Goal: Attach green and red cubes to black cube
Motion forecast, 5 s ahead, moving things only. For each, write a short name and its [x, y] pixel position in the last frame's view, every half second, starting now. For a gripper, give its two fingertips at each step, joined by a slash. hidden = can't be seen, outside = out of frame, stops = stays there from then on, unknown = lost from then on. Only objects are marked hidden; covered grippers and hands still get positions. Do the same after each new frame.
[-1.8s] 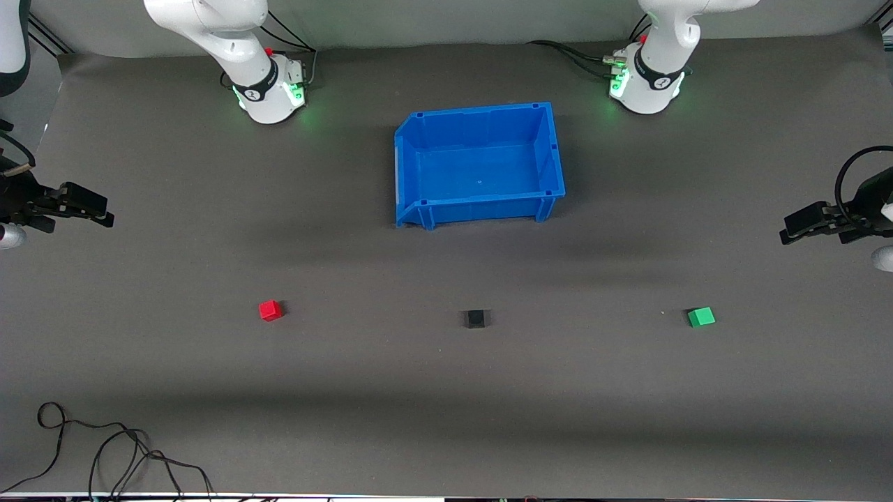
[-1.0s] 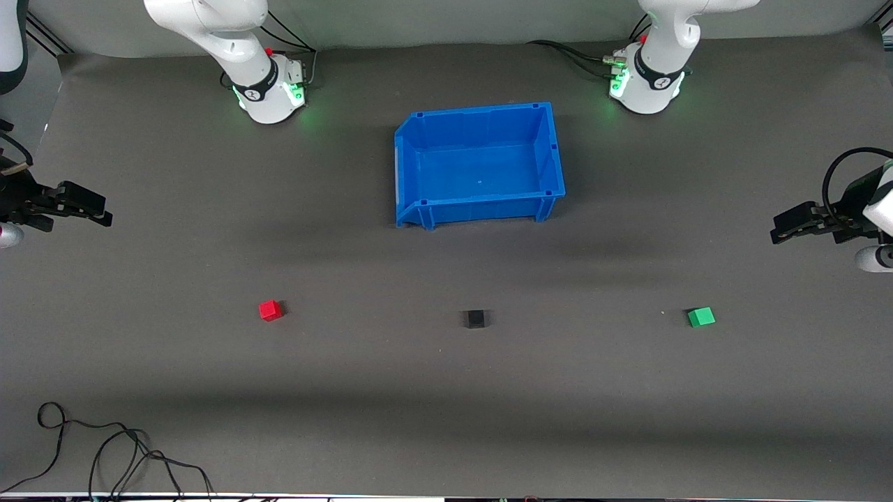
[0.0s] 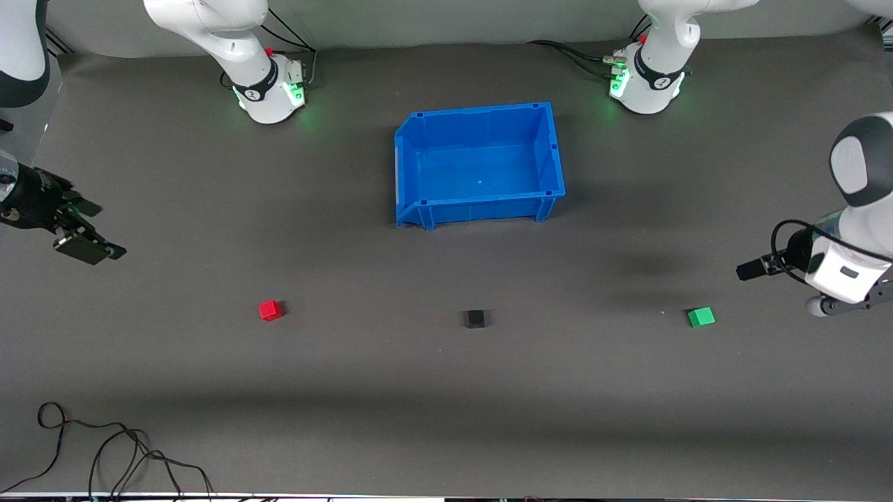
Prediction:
red cube: [271, 310] [271, 310] [271, 310] [271, 310] [271, 310] [271, 310] [271, 310] [271, 310] [271, 314] [273, 322] [303, 328]
green cube: [700, 317] [700, 317] [700, 317] [700, 317] [700, 317] [701, 319] [702, 321] [702, 321] [701, 320] [700, 319] [665, 318]
robot's left gripper: [741, 274]/[785, 262] [735, 298]/[758, 264] [745, 323]/[739, 283] [712, 329]/[703, 294] [711, 340]/[700, 307] [701, 334]/[694, 312] [702, 333]/[695, 311] [703, 333]/[695, 310] [708, 331]/[700, 310] [708, 327]/[703, 312] [672, 330]/[669, 313]
robot's right gripper: [97, 214]/[120, 252] [134, 222]/[132, 271] [168, 239]/[165, 287] [214, 268]/[214, 311] [232, 282]/[236, 320] [248, 288]/[255, 321] [257, 292]/[263, 325] [265, 298]/[271, 324] [268, 307]/[271, 320] [266, 313]/[268, 328] [297, 322]/[298, 338]

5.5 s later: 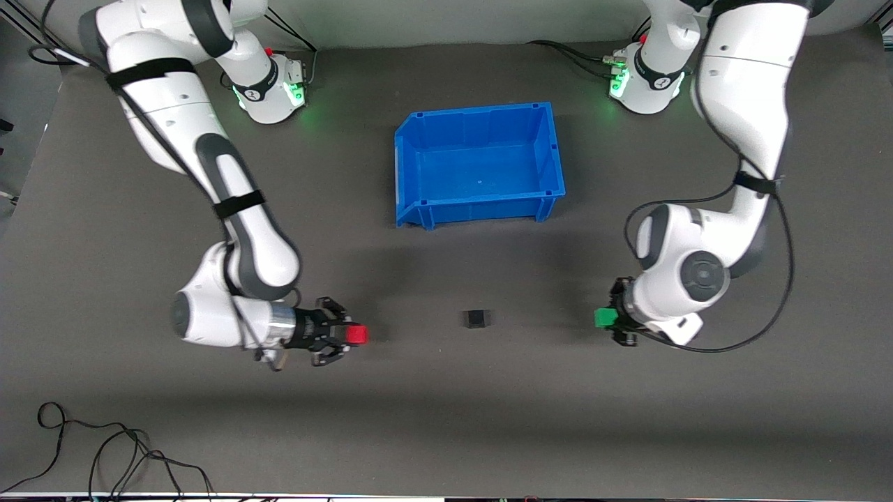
red cube: [356, 335] [388, 329] [421, 324] [450, 319] [455, 318] stops
green cube: [606, 318] [569, 314] [531, 310] [499, 308] [496, 313] stops
robot's left gripper: [609, 328]/[608, 312] [556, 328]/[555, 312] [519, 330]/[517, 315] [502, 316]/[500, 301] [500, 324]/[498, 309] [498, 328]/[496, 312] [497, 326]/[494, 311] [497, 326]/[494, 311] [497, 333]/[493, 304] [509, 335]/[504, 297] [562, 329]/[566, 285]
robot's right gripper: [356, 327]/[355, 344] [406, 324]/[404, 340] [435, 318]/[435, 334] [448, 313]/[448, 329] [452, 312]/[453, 327] [457, 310]/[458, 325] [458, 309]/[460, 324] [458, 310]/[459, 325] [459, 309]/[460, 328] [455, 307]/[456, 344] [394, 314]/[397, 356]

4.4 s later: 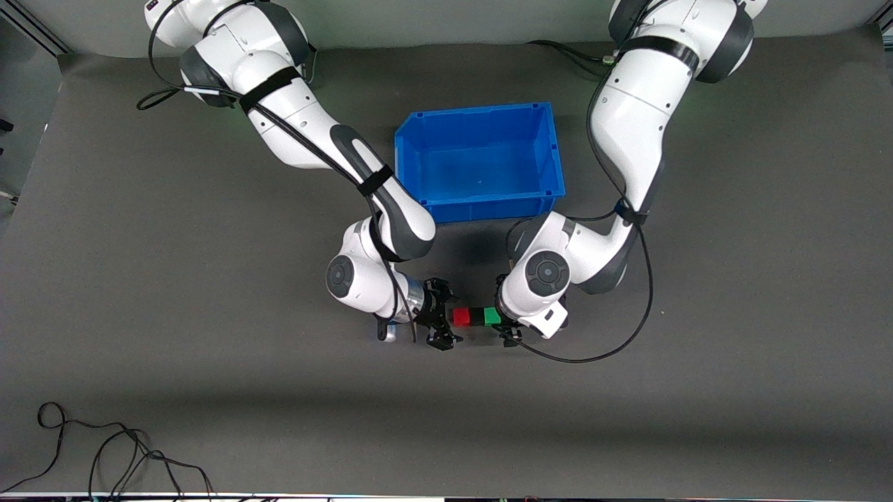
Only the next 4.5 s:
robot's left gripper: [501, 335]/[497, 298] [544, 330]/[544, 288] [620, 322]/[635, 280] [680, 288]/[717, 259] [743, 232]/[794, 220] [772, 209]/[827, 200] [778, 194]/[833, 191] [787, 195]/[847, 193] [785, 195]/[845, 193] unknown
robot's right gripper: [456, 303]/[459, 338] [417, 313]/[420, 354] [326, 299]/[339, 340] [216, 269]/[240, 305] [125, 237]/[161, 263] [45, 224]/[93, 232] [45, 227]/[98, 226] [55, 217]/[107, 214] [56, 215]/[108, 211] unknown

